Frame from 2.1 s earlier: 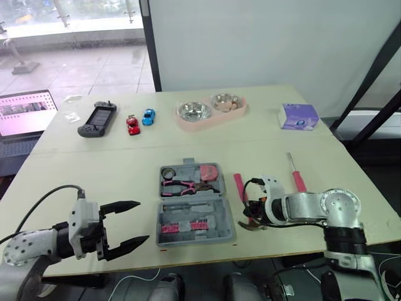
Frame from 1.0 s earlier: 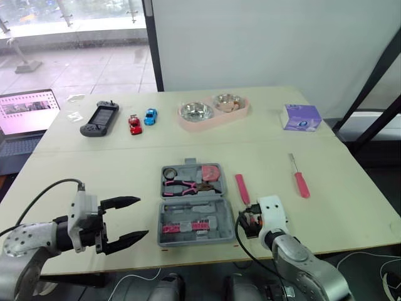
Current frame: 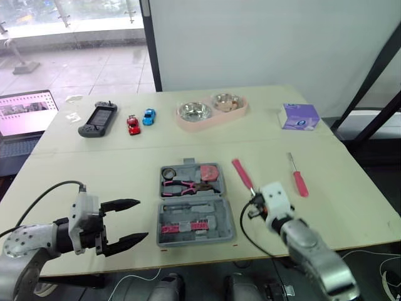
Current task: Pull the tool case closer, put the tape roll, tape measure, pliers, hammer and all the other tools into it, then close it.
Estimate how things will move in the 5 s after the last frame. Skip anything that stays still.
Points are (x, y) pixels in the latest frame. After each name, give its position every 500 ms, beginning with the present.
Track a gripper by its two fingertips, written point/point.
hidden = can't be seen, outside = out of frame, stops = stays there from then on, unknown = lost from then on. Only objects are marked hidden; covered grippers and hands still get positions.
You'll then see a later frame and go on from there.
pink-handled hammer: (249, 189) (230, 197) (211, 205) (195, 212) (192, 213) (190, 215) stops
left gripper: (140, 202)/(148, 233) (137, 206)/(145, 239) (135, 210)/(142, 244) (132, 214)/(139, 248) (130, 212)/(136, 246) (128, 211)/(135, 244) (129, 211)/(136, 243) (129, 210)/(137, 242) stops
right gripper: (252, 201)/(256, 199) (236, 205)/(239, 202) (220, 209)/(221, 206) (207, 213)/(207, 208) (205, 214)/(205, 210) (202, 215)/(202, 210) (198, 213)/(197, 209) (193, 211)/(192, 208) (191, 211)/(190, 208) stops

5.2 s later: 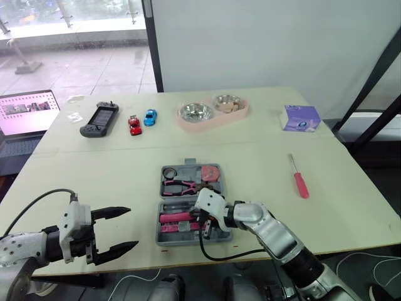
pink-handled screwdriver: (299, 177) (298, 184) (298, 183) (299, 179) (299, 179) (300, 179) (299, 179) (297, 178) (285, 180) (263, 193) (256, 209)
left gripper: (132, 209)/(139, 241) (132, 210)/(139, 241) (122, 212)/(132, 241) (81, 218)/(96, 243) (40, 227)/(60, 249) (71, 222)/(88, 245) (121, 210)/(135, 237) (144, 206)/(157, 236) (149, 203)/(162, 234) (147, 201)/(160, 231) (145, 202)/(158, 232)
right gripper: (190, 214)/(190, 211) (191, 219)/(191, 216) (212, 204)/(212, 201) (271, 194)/(278, 186) (308, 213)/(325, 196) (299, 206)/(320, 192) (292, 186)/(314, 183) (291, 179)/(303, 178) (281, 182)/(288, 181) (261, 196)/(266, 195) (248, 208)/(262, 207)

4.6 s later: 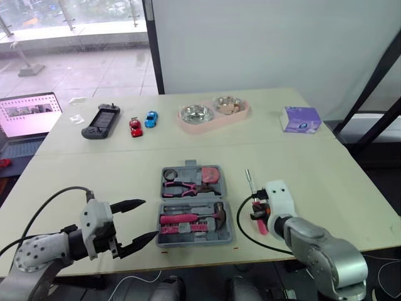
pink-handled hammer: (194, 218) (194, 218) (193, 218) (191, 217) (189, 217) (187, 217) (184, 217) (188, 216) stops
pink-handled screwdriver: (256, 204) (255, 210) (254, 212) (253, 211) (252, 209) (251, 208) (248, 206) (249, 208) (244, 199) (245, 203) (241, 202)
grey tool case: (195, 205) (195, 205) (194, 205) (192, 204) (190, 204) (188, 204) (185, 204) (189, 203) (192, 203) (191, 204) (189, 204)
left gripper: (146, 201)/(159, 231) (144, 202)/(157, 233) (143, 203)/(156, 233) (142, 203)/(154, 233) (141, 203)/(153, 233) (140, 204)/(152, 235) (138, 206)/(150, 236) (138, 202)/(150, 232) (136, 203)/(149, 232) (134, 203)/(148, 231) (126, 195)/(141, 223)
right gripper: (254, 206)/(259, 204) (247, 209)/(262, 207) (244, 210)/(263, 208) (245, 207)/(258, 205) (247, 204)/(254, 202) (247, 201)/(252, 199) (246, 203)/(251, 201) (246, 211)/(248, 208) (239, 194)/(244, 191) (229, 200)/(252, 198) (235, 201)/(254, 200)

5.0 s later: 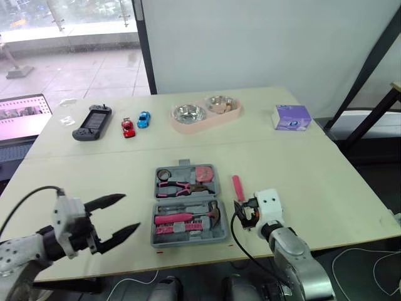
pink-handled screwdriver: (241, 202) (241, 202) (241, 202) (238, 195) (194, 219) (191, 230) (188, 237) stops
left gripper: (126, 195)/(141, 223) (120, 200)/(132, 229) (114, 205)/(122, 235) (114, 204)/(123, 235) (115, 205)/(123, 235) (115, 215)/(123, 248) (116, 222)/(123, 255) stops
right gripper: (235, 201)/(254, 200) (237, 201)/(249, 199) (238, 200)/(244, 199) (235, 196)/(240, 193) (193, 222)/(194, 218) (191, 232)/(191, 227) (189, 238)/(189, 234) (187, 239)/(187, 233) (187, 242)/(187, 231) (174, 238)/(173, 234) (179, 237)/(179, 234)

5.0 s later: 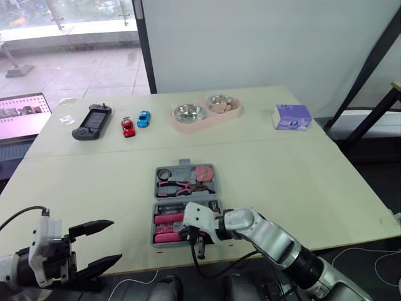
pink-handled hammer: (188, 216) (188, 216) (189, 216) (188, 216) (187, 216) (187, 217) (187, 222) (187, 229) stops
pink-handled screwdriver: (187, 236) (187, 236) (189, 236) (188, 236) (187, 236) (187, 237) (188, 243) (188, 250) stops
grey tool case: (189, 204) (189, 204) (190, 204) (189, 204) (188, 204) (187, 205) (187, 210) (188, 216) stops
left gripper: (114, 222)/(122, 255) (114, 222)/(122, 255) (112, 213)/(126, 237) (126, 207)/(131, 214) (148, 203)/(149, 206) (155, 202)/(155, 205) (157, 207)/(156, 209) (157, 212)/(156, 214) (156, 213)/(155, 215) (150, 216)/(150, 219) (155, 230)/(155, 232)
right gripper: (179, 237)/(179, 234) (180, 240)/(180, 237) (199, 212)/(199, 209) (231, 201)/(232, 199) (224, 196)/(226, 193) (215, 197)/(215, 194) (211, 199)/(212, 197) (212, 205)/(213, 202) (214, 206)/(215, 203) (223, 208)/(224, 206) (225, 203)/(227, 200)

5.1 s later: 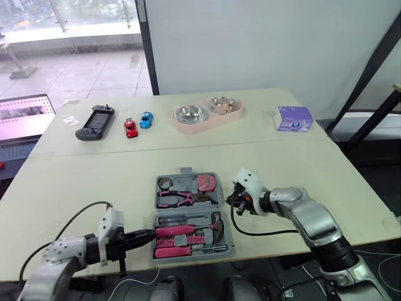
pink-handled hammer: (189, 229) (189, 229) (188, 230) (187, 230) (184, 230) (182, 230) (180, 230) (180, 230) stops
pink-handled screwdriver: (190, 251) (189, 251) (188, 251) (187, 252) (185, 252) (183, 252) (182, 251) (181, 251) (181, 251) (179, 252) (177, 252)
grey tool case: (191, 216) (189, 216) (188, 217) (187, 218) (184, 219) (180, 219) (179, 219) (179, 218) (177, 217) (175, 215) (174, 215)
left gripper: (156, 233)/(156, 235) (170, 238)/(170, 241) (172, 238)/(171, 240) (170, 238)/(170, 240) (169, 238)/(168, 240) (168, 238)/(167, 241) (167, 239)/(166, 241) (166, 239)/(165, 241) (165, 239)/(164, 242) (158, 237)/(158, 239) (149, 233)/(148, 235)
right gripper: (226, 201)/(227, 199) (212, 195)/(215, 198) (206, 187)/(210, 191) (198, 183)/(204, 187) (195, 182)/(202, 186) (191, 184)/(198, 187) (190, 184)/(196, 187) (188, 184)/(194, 186) (187, 182)/(192, 184) (187, 179)/(192, 181) (188, 178)/(192, 180)

